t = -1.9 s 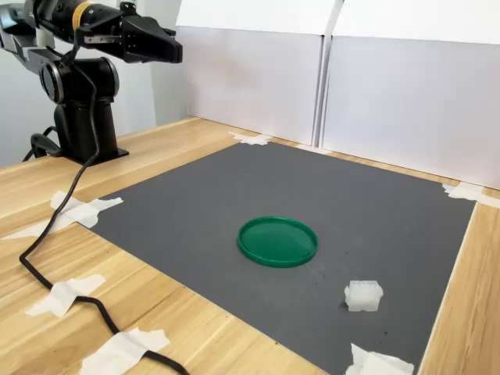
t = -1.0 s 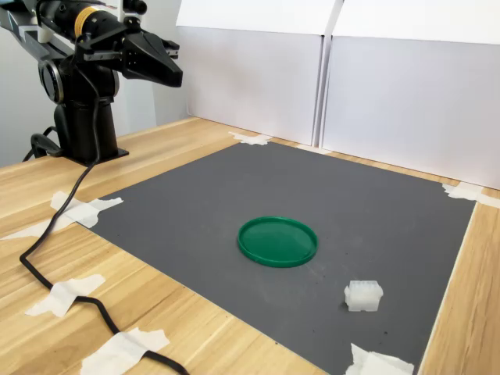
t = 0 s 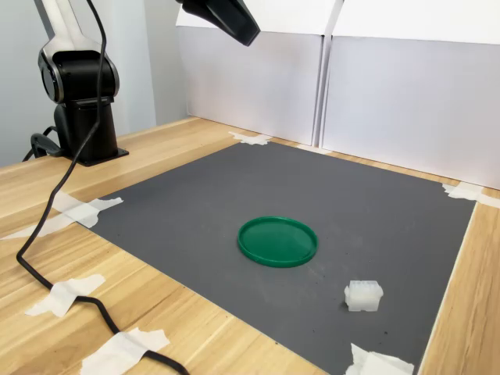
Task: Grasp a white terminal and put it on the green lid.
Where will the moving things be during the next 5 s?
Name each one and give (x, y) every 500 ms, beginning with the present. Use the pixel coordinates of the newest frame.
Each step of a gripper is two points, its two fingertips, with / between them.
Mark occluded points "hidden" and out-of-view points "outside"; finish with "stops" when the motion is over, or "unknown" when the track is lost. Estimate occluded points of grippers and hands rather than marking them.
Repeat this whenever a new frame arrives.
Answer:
gripper: (253, 42)/(253, 42) (272, 72)/(272, 72) (298, 99)/(288, 107) (334, 97)/(338, 109) (350, 161)/(367, 188) (350, 207)/(371, 253) (359, 210)/(375, 255) (358, 224)/(371, 271) (350, 240)/(361, 287) (351, 240)/(362, 288) (348, 238)/(359, 286)

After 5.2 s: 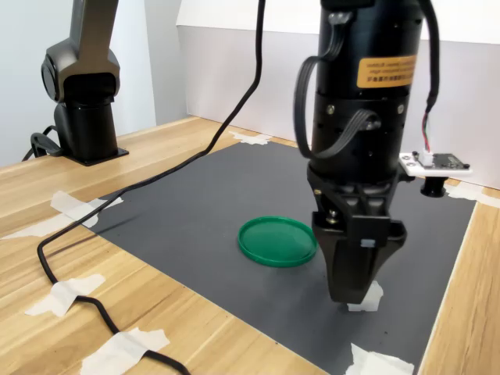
white plastic terminal: (363, 296) (363, 296) (363, 296) (363, 296) (363, 296) hidden (365, 282) (380, 165) (290, 167) hidden (257, 226)
gripper: (335, 247)/(345, 300) (351, 246)/(370, 299) (346, 256)/(367, 308) (349, 255)/(372, 308) (346, 268)/(369, 323) (343, 281)/(359, 324) (359, 284)/(362, 293) (379, 158)/(384, 161) (279, 183)/(280, 188) (271, 213)/(271, 218) (269, 213)/(271, 229)

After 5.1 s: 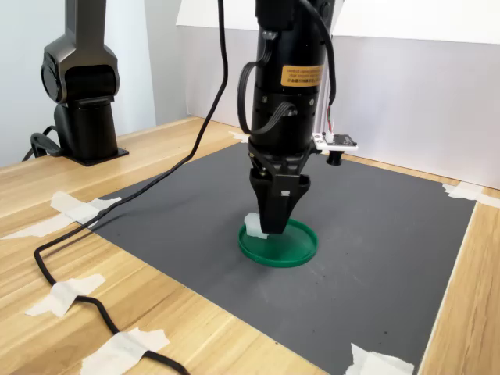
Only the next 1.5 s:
gripper: (269, 209)/(272, 232) (310, 96)/(313, 96) outside (184, 55)/(184, 55)

